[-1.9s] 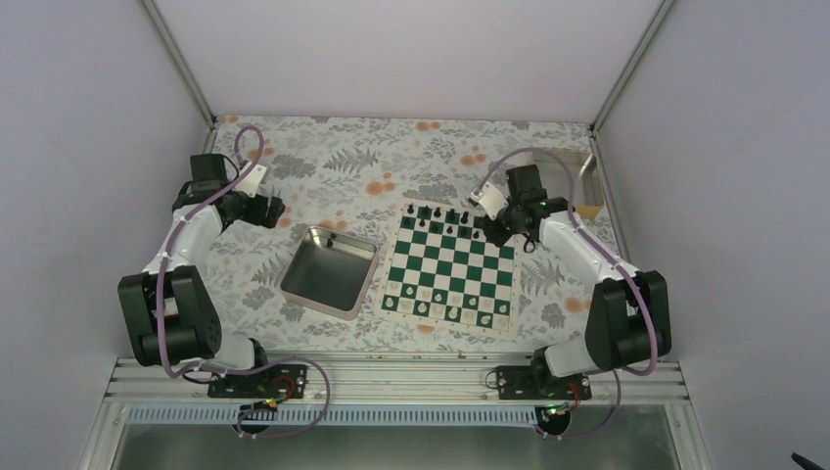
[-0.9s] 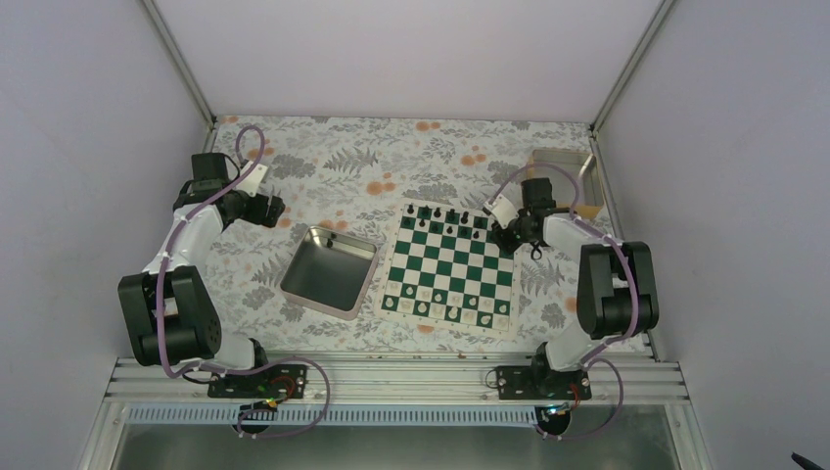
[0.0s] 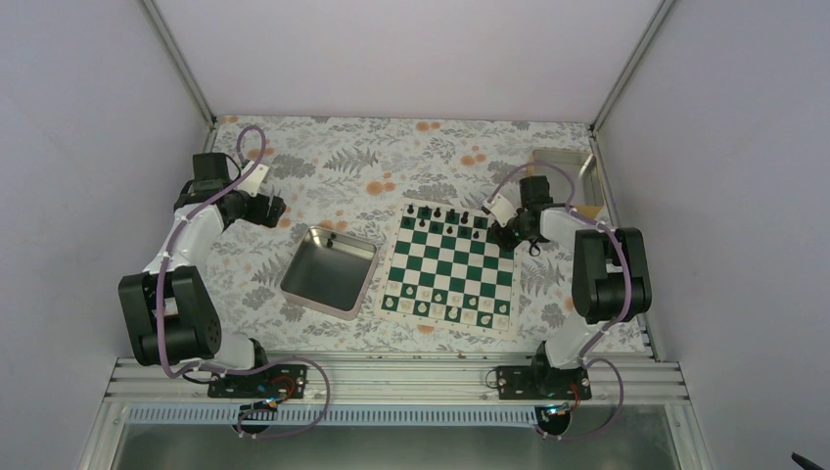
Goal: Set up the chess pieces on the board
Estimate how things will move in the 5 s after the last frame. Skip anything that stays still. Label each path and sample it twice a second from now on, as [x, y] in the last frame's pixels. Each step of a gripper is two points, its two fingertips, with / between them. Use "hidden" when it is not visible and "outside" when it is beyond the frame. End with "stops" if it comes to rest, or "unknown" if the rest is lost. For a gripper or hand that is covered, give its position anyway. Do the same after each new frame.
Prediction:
black chess pawn: [331, 241] [331, 241] [331, 241] [331, 241] [331, 241] [332, 238] [338, 232] [337, 231] [337, 231] [329, 235] [303, 250]
robot's left gripper: [250, 194]/[284, 207] [251, 194]/[285, 207] [251, 194]/[286, 208] [255, 193]/[288, 209] [248, 194]/[282, 210] [222, 203]/[260, 217] [208, 207]/[248, 219] [211, 206]/[251, 218] [218, 205]/[255, 217] [218, 195]/[255, 208] [221, 193]/[257, 207]
robot's right gripper: [491, 237]/[495, 234] [492, 237]/[495, 234] [473, 212]/[481, 202] [370, 241]/[369, 220] [348, 227]/[346, 206] [357, 236]/[355, 220] [367, 227]/[367, 216] [364, 229]/[364, 222] [359, 229]/[359, 223] [345, 228]/[345, 225] [318, 239]/[318, 239]

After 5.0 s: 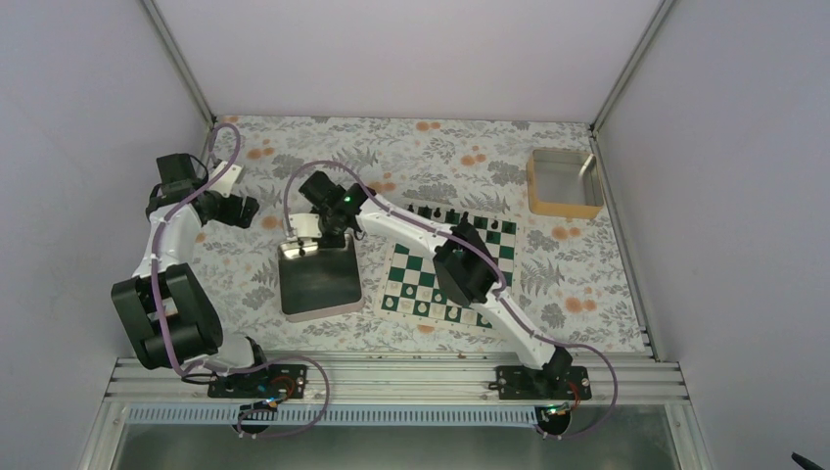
black chess pawn: [301, 251] [282, 256] hidden [280, 267] [279, 267] [279, 267] [279, 267] hidden hidden hidden hidden
robot's left gripper: [222, 193]/[258, 206] [224, 190]/[260, 204] [223, 191]/[258, 205] [220, 192]/[255, 205] [221, 194]/[256, 206] [225, 202]/[259, 213] [227, 207]/[261, 218] stops
robot's right gripper: [316, 240]/[316, 239] [293, 239]/[293, 238] [291, 249]/[290, 248] [279, 247]/[269, 231] [272, 239]/[274, 229] [280, 263]/[282, 256] [281, 265]/[285, 258] stops

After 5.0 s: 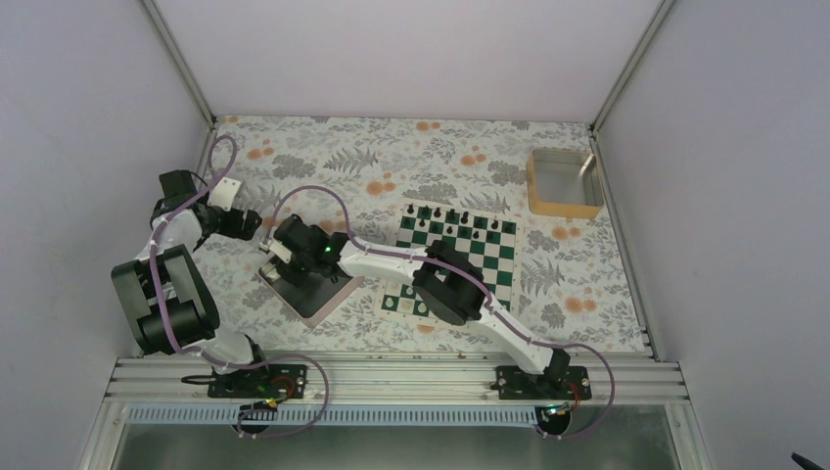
robot's left gripper: [227, 210]/[260, 220] [228, 212]/[262, 222] [229, 213]/[262, 223] [229, 208]/[262, 218] [235, 200]/[268, 210] [240, 192]/[273, 204] [241, 190]/[274, 203] [246, 198]/[278, 209] stops
robot's right gripper: [280, 270]/[285, 262] [278, 269]/[283, 262] [279, 267]/[282, 264] [289, 258]/[290, 256] [351, 206]/[352, 205] [444, 206]/[446, 204] [502, 221]/[503, 220] [518, 233]/[519, 232] [514, 240]/[516, 239] stops

